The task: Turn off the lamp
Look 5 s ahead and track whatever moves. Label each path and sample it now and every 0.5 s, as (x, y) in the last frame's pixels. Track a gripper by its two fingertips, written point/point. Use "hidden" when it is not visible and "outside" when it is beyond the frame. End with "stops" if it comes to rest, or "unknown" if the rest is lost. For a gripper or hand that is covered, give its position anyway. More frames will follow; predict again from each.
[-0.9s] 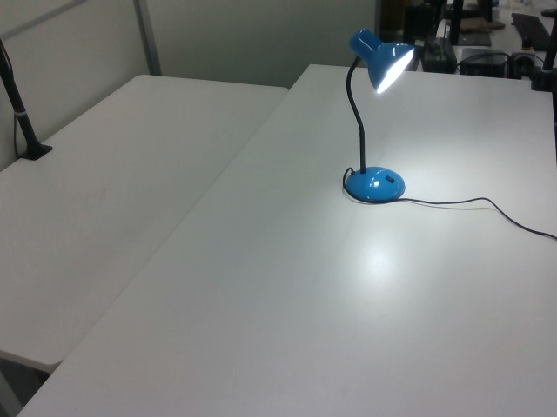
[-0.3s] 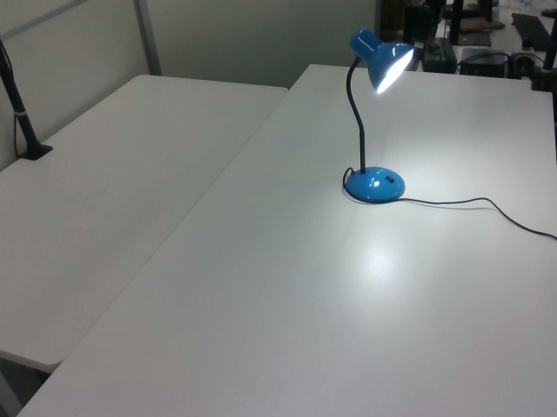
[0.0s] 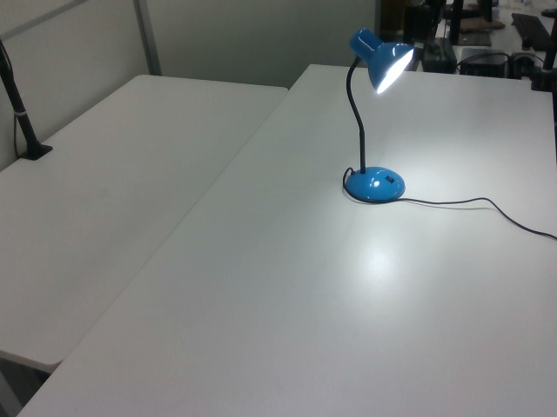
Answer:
gripper: (428, 43)/(417, 59) (436, 45)/(431, 62) (474, 50)/(486, 62) (449, 116)/(449, 117) (427, 150)/(427, 150) (409, 175)/(408, 175) (396, 187)/(396, 187) (397, 181)/(397, 181) stops

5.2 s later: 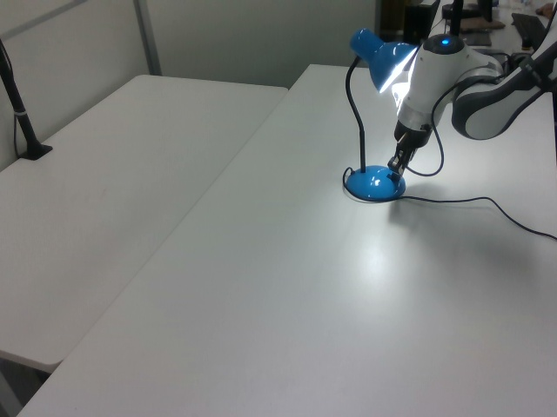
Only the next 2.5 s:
gripper: (396, 177)/(396, 178) (397, 179)/(396, 179) (424, 184)/(424, 184) (446, 146)/(440, 166) (438, 99)/(426, 123) (430, 54)/(418, 70)

